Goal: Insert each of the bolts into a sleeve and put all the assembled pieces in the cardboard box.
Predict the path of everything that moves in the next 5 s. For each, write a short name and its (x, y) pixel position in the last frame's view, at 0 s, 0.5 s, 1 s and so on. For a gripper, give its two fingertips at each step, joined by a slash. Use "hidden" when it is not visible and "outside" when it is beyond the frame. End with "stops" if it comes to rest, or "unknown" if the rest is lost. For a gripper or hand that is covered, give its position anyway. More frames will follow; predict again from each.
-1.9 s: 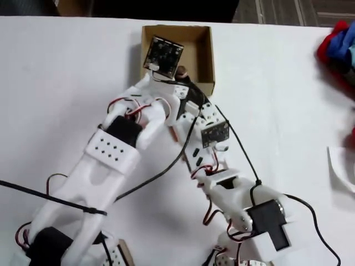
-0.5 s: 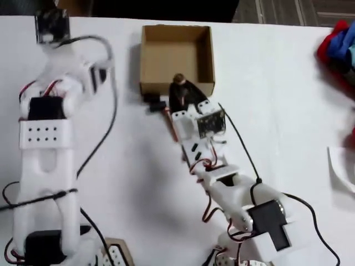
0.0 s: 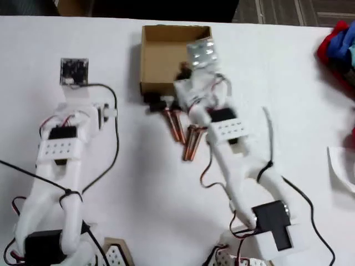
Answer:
copper bolt: (186, 80) (205, 89) hidden hidden hidden hidden (206, 74) (205, 74) (202, 74) stops
black sleeve: (185, 75) hidden hidden hidden hidden hidden (205, 71) (205, 71) (202, 71) stops
left gripper: (78, 114)/(108, 106) (79, 119)/(109, 112) (80, 120)/(109, 113) (81, 120)/(110, 113) (82, 120)/(110, 113) (82, 120)/(110, 113) (82, 120)/(110, 113) (82, 120)/(110, 113) (82, 120)/(110, 113) (82, 120)/(110, 113) (72, 119)/(101, 111)
right gripper: (180, 76)/(191, 73) (199, 80)/(209, 79) (203, 73)/(213, 72) (204, 72)/(214, 71) (201, 73)/(213, 72) (203, 72)/(218, 71) (223, 73)/(236, 72) (222, 80)/(233, 79) (218, 79)/(229, 78) (219, 76)/(231, 75) (199, 80)/(210, 75)

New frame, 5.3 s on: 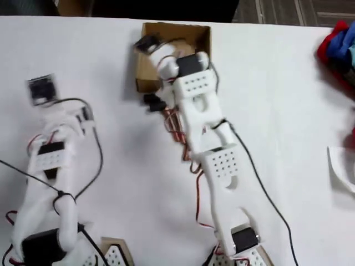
copper bolt: (171, 125) hidden hidden hidden hidden hidden hidden (178, 147) stops
left gripper: (59, 119)/(87, 109) (41, 122)/(65, 106) stops
right gripper: (162, 89)/(171, 79) (154, 107)/(165, 94) (154, 112)/(165, 98) (154, 112)/(164, 98) (154, 113)/(163, 100) (155, 115)/(165, 102) (156, 114)/(166, 102) (156, 113)/(168, 102) (156, 113)/(167, 102) (155, 113)/(166, 102) (156, 113)/(164, 104)

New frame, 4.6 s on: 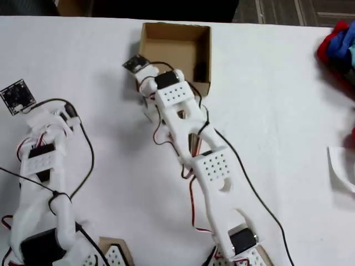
copper bolt: (178, 147) (178, 147) (178, 147) (178, 147) (178, 147) (178, 147) (178, 147) (178, 147) (178, 147) (168, 144) (146, 129)
black sleeve: hidden hidden hidden hidden hidden hidden (274, 65) (287, 62) stops
left gripper: (43, 121)/(68, 105) (43, 121)/(68, 105) (43, 121)/(68, 105) (47, 119)/(73, 105) (51, 118)/(78, 105) (89, 124)/(117, 120) (128, 132)/(148, 137) (165, 137)/(180, 145) (169, 139)/(180, 142) (162, 138)/(170, 137) (143, 120)/(151, 122)
right gripper: (155, 113)/(166, 102) (156, 112)/(163, 104) (156, 112)/(163, 105) (172, 95)/(180, 89) (188, 78)/(197, 74) (230, 72)/(240, 70) (269, 68)/(280, 68) (281, 66)/(292, 67) stops

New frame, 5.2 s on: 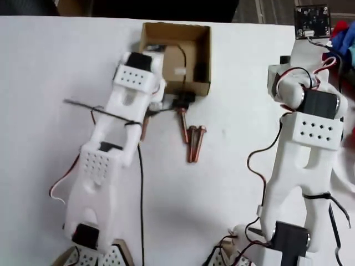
copper bolt: (146, 122) (163, 104) (168, 104) (167, 92) (165, 77) (163, 60) (193, 59) (201, 63) (214, 76) (218, 80) (221, 85)
black sleeve: (285, 63) (263, 67) (254, 101) (238, 116) (221, 116) (219, 115) (217, 102) (217, 102) (217, 102) hidden hidden
left gripper: (143, 113)/(151, 115) (159, 93)/(168, 94) (163, 89)/(173, 90) (162, 81)/(172, 82) (160, 70)/(171, 72) (157, 53)/(169, 56) (188, 53)/(200, 57) (196, 58)/(208, 62) (210, 71)/(221, 75) (214, 76)/(225, 80) (218, 81)/(228, 86)
right gripper: (278, 67)/(290, 68) (258, 70)/(269, 70) (248, 105)/(259, 104) (233, 119)/(243, 118) (215, 120)/(226, 118) (213, 118)/(225, 116) (211, 104)/(222, 103) stops

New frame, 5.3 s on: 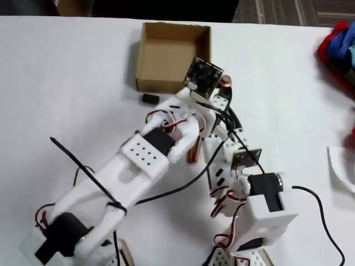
copper bolt: (223, 88) (216, 97) (217, 104) (216, 95) (215, 63) (214, 105) (202, 82) (190, 59) (190, 64) (189, 70) (189, 72)
black sleeve: hidden (217, 103) (217, 103) (216, 95) (214, 62) (214, 99) (201, 75) (189, 52) (188, 57) (188, 63) (187, 65)
left gripper: (220, 84)/(230, 89) (212, 95)/(221, 99) (209, 92)/(241, 101) (89, 75)/(135, 72) (89, 112)/(125, 108) (90, 125)/(127, 118) (91, 126)/(127, 119) stops
right gripper: (210, 104)/(222, 103) (210, 104)/(222, 104) (210, 104)/(222, 104) (210, 93)/(223, 92) (208, 59)/(220, 58) (208, 103)/(219, 100) (196, 79)/(207, 76) (185, 55)/(195, 53) (184, 60)/(194, 58) (183, 65)/(193, 63) (183, 68)/(193, 65)

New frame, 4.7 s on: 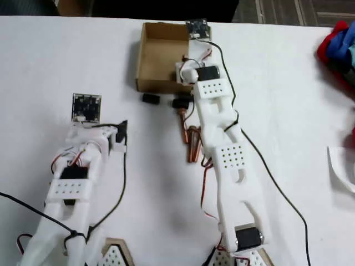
left gripper: (91, 128)/(127, 120) (91, 128)/(127, 120) (91, 128)/(127, 120) (89, 127)/(125, 119) (69, 128)/(103, 114) (41, 130)/(71, 109) stops
right gripper: (183, 68)/(192, 65) (183, 68)/(193, 65) (184, 66)/(200, 64) (183, 62)/(199, 59) (165, 77)/(177, 68) (138, 106)/(144, 89) (146, 104)/(152, 87) (149, 106)/(157, 90) (143, 109)/(153, 94) (141, 110)/(149, 99) (144, 108)/(150, 100)

